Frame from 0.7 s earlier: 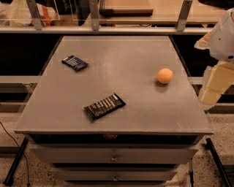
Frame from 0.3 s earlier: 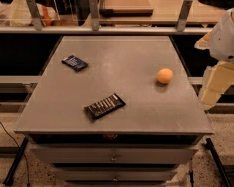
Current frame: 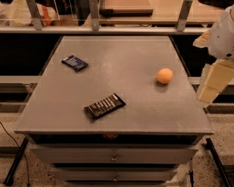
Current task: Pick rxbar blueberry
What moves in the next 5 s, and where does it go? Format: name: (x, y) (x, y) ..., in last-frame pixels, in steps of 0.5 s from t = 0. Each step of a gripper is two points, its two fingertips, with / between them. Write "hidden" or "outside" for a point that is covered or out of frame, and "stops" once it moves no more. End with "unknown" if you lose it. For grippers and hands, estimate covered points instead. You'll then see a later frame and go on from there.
robot gripper: (201, 105)/(194, 44) (174, 89)/(173, 35) (157, 78)/(159, 30) (141, 71)/(147, 26) (121, 65)/(130, 23) (86, 57)/(99, 21) (73, 58)/(87, 23) (70, 61)/(84, 28) (65, 67)/(81, 38) (61, 70)/(77, 45) (58, 73)/(75, 51)

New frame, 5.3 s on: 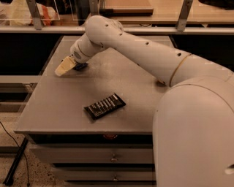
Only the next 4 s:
blue rxbar blueberry bar: (75, 63) (75, 63) (75, 63) (75, 63) (75, 64) (76, 59) (80, 43) (82, 37) (81, 35)
robot gripper: (57, 74)/(74, 55) (59, 72)/(75, 56) (60, 70)/(74, 56) (62, 68)/(72, 57) (64, 66)/(70, 59) (65, 61)/(71, 54) (68, 45)/(75, 38) (70, 39)/(77, 32) (69, 36)/(76, 29)

